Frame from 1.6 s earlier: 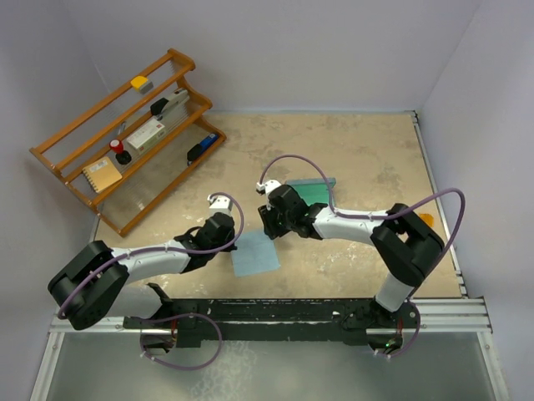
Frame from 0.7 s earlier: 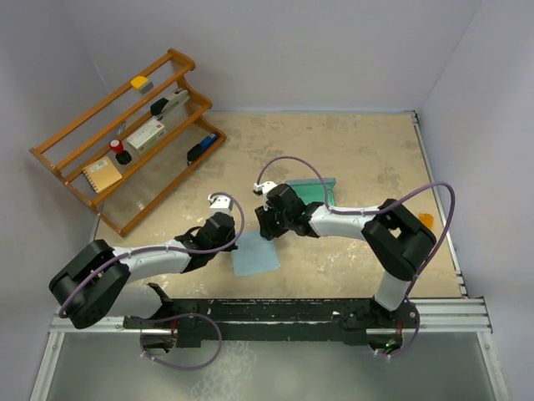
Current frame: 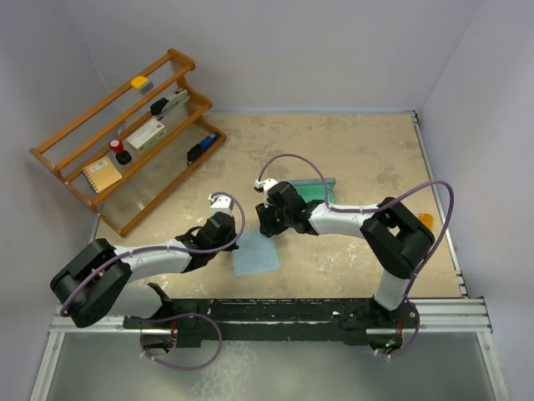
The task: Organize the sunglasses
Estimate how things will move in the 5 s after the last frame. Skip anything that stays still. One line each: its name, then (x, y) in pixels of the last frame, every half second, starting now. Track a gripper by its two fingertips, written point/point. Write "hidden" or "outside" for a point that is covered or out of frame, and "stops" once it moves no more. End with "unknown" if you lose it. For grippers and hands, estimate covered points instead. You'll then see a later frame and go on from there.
robot's left gripper: (235, 236)/(236, 236) (235, 236)/(236, 236) (235, 236)/(236, 236) (236, 236)/(236, 236) (237, 235)/(238, 235) (236, 238)/(237, 238) (238, 241)/(239, 241) (238, 246)/(239, 246) (236, 249)/(237, 249) stops
robot's right gripper: (262, 231)/(269, 227) (263, 229)/(267, 227) (265, 229)/(266, 229) (266, 230)/(266, 230) (266, 227)/(266, 227) (269, 233)/(269, 233) (269, 237)/(269, 237) (270, 240)/(270, 240) (269, 242)/(269, 242) (269, 246)/(269, 246) (270, 247)/(270, 247)

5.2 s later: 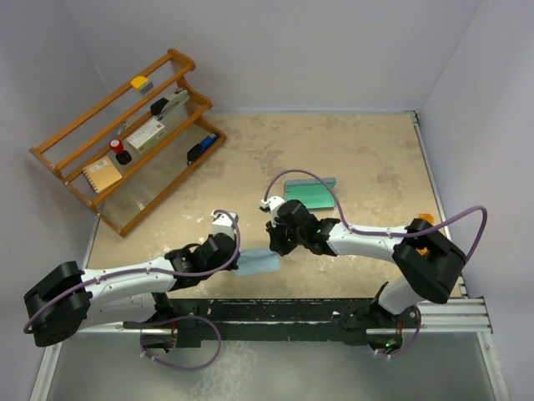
robot's left gripper: (238, 253)/(239, 254) (238, 253)/(239, 253) (239, 254)/(240, 254) (239, 254)/(240, 255) (239, 256)/(240, 257) (240, 257)/(241, 258) (237, 259)/(240, 260) (238, 260)/(241, 261) (242, 266)/(244, 266) (238, 267)/(242, 268) (237, 267)/(241, 267)
robot's right gripper: (270, 248)/(270, 248) (270, 249)/(270, 249) (269, 253)/(272, 251) (268, 255)/(271, 252) (268, 256)/(271, 254) stops

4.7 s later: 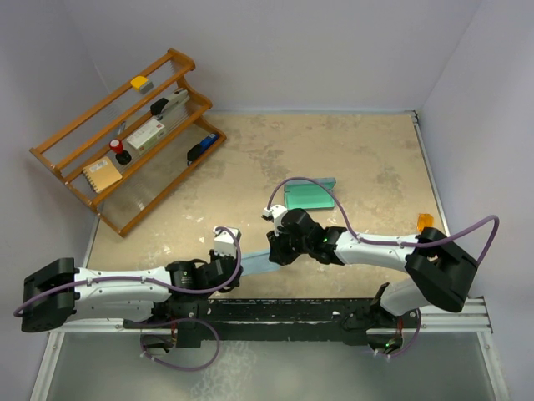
robot's left gripper: (238, 267)/(242, 268) (237, 266)/(241, 267) (240, 268)/(242, 269) (241, 271)/(243, 272) (243, 270)/(244, 270) (245, 269)/(246, 269) stops
robot's right gripper: (269, 259)/(271, 257) (273, 259)/(275, 257) (274, 259)/(275, 257) (274, 260)/(275, 259) (276, 267)/(276, 267) stops

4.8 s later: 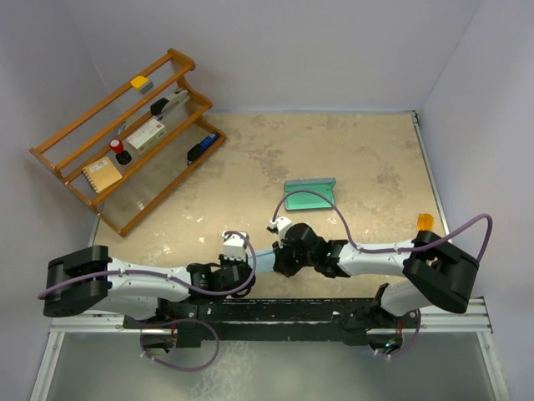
robot's left gripper: (248, 270)/(249, 271) (244, 270)/(245, 270) (242, 271)/(243, 271) (239, 272)/(240, 272) (237, 272)/(238, 272) (230, 272)/(231, 272) (233, 269)/(233, 269) (246, 267)/(247, 267) (241, 270)/(242, 270) (238, 271)/(239, 271) (236, 271)/(237, 271)

